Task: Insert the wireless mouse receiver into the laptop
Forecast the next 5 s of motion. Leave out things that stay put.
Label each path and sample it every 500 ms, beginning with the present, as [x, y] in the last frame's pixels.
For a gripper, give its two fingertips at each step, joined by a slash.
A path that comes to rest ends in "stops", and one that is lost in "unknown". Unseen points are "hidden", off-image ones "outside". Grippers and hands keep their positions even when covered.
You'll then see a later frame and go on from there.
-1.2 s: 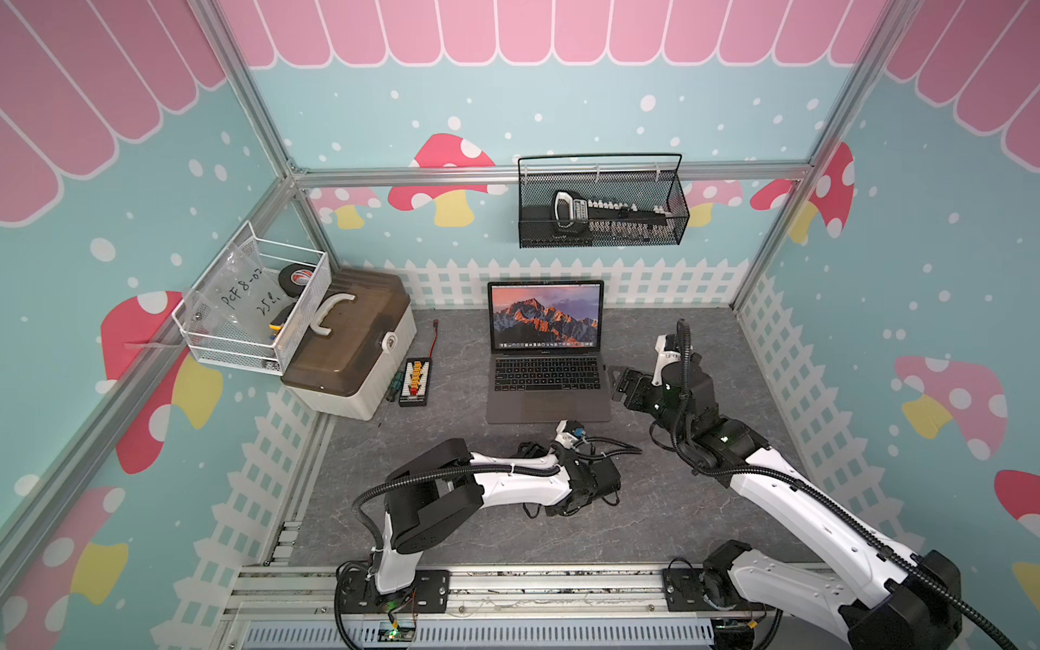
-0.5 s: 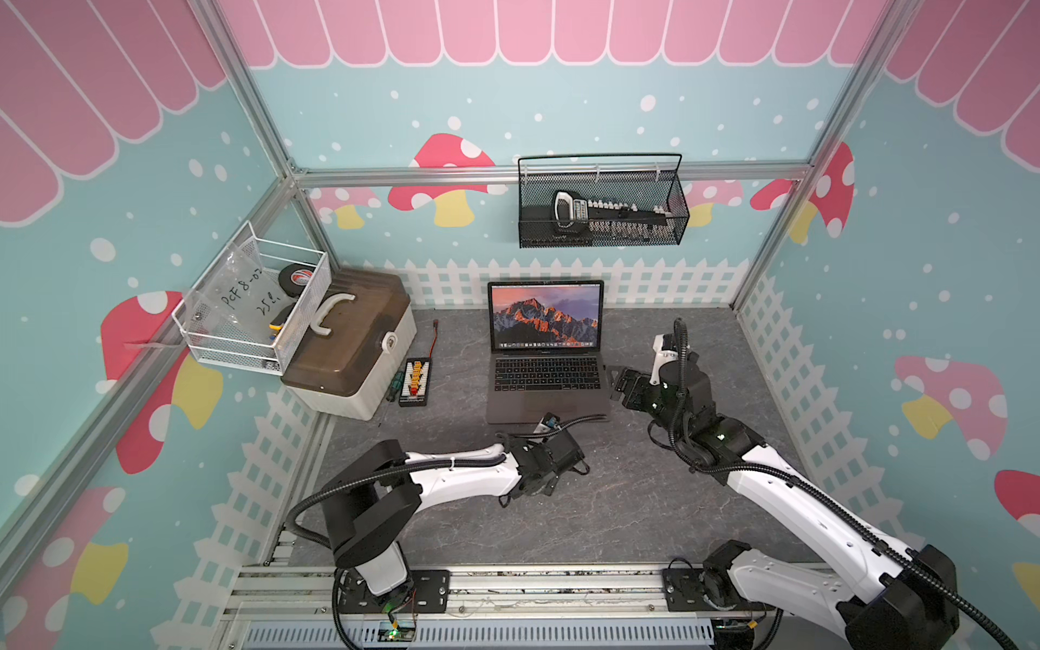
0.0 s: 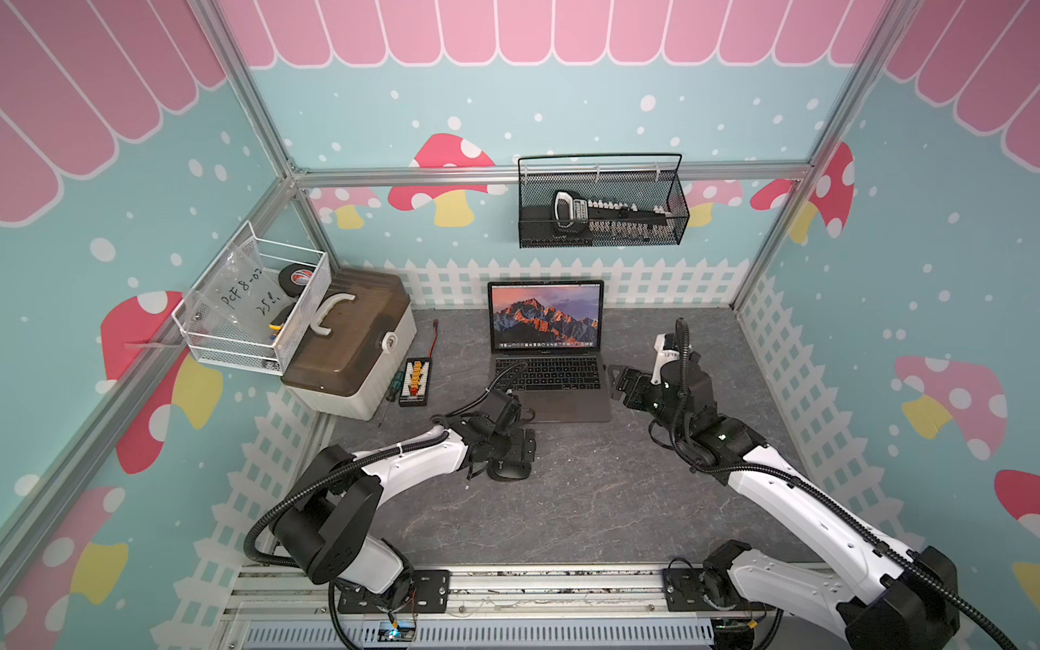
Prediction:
black wireless mouse: [510, 465] [524, 484] [565, 515] [566, 516] [567, 517] [566, 516] [545, 503] [537, 499] [536, 500] [547, 476] [593, 412]
robot's left gripper: [498, 445]/[535, 447] [507, 472]/[542, 466] [561, 499]/[595, 494] [526, 456]/[563, 448] [453, 450]/[489, 433] [442, 450]/[479, 432] [437, 453]/[473, 434] [428, 456]/[462, 434] stops
robot's right gripper: [610, 367]/[646, 376] [608, 376]/[645, 382] [622, 437]/[663, 442] [599, 487]/[632, 482] [574, 539]/[581, 531] [583, 540]/[584, 540] [562, 494]/[563, 494] [532, 499]/[562, 474] [528, 517]/[554, 487] [536, 508]/[553, 490] [596, 413]/[617, 408]

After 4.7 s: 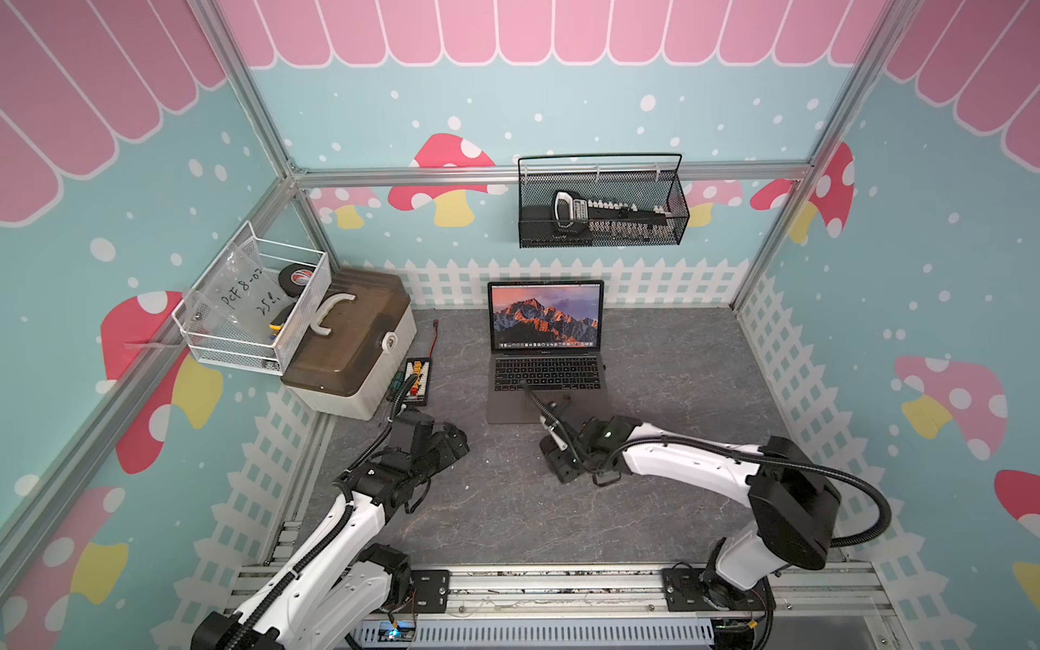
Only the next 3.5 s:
black wireless mouse: [557, 455] [624, 375] [642, 379] [644, 385] stops
robot's left gripper: [430, 458]/[463, 436] [429, 453]/[462, 429] [427, 449]/[460, 425] [414, 435]/[448, 411] [359, 426]/[395, 398] [375, 412]/[414, 398] [397, 403]/[436, 397] [386, 391]/[426, 381]
robot's right gripper: [552, 467]/[571, 454] [615, 383]/[637, 380] [635, 386]/[656, 383] [635, 395]/[663, 391] [658, 385]/[700, 388] [694, 399]/[737, 410] [674, 390]/[715, 391] [668, 392]/[709, 391]

